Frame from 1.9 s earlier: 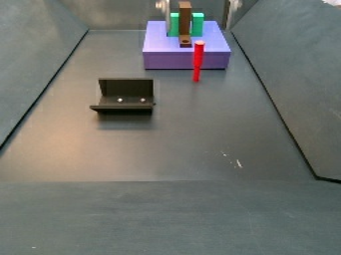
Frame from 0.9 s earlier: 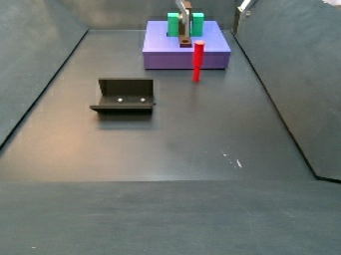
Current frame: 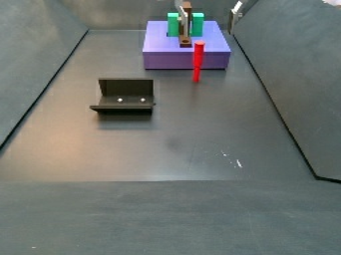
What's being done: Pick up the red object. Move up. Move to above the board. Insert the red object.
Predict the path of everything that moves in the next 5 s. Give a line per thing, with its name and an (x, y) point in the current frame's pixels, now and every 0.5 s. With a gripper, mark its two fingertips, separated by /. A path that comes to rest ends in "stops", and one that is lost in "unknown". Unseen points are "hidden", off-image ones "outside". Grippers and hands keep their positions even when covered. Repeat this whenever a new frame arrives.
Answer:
gripper: (186, 34)/(227, 32) (185, 31)/(225, 29) (177, 33)/(215, 31) (177, 40)/(213, 39) (176, 46)/(211, 46) (174, 50)/(208, 51) stops

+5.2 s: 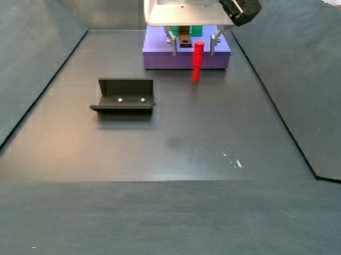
red peg: (198, 60) (198, 60) (194, 59) (195, 56) (194, 54) (192, 52) hidden hidden hidden hidden hidden
gripper: (175, 53)/(209, 53) (176, 53)/(210, 53) (186, 52)/(201, 52) (186, 49)/(201, 49) (185, 48)/(200, 48) (183, 43)/(198, 43) (185, 3)/(203, 3) outside outside outside outside

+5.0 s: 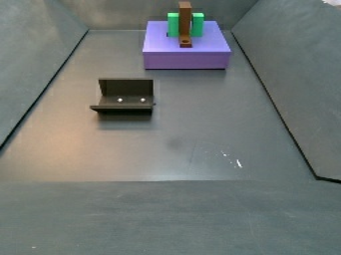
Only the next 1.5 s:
red peg: hidden hidden (189, 6) (186, 20)
gripper: outside outside outside (178, 10)/(193, 10)

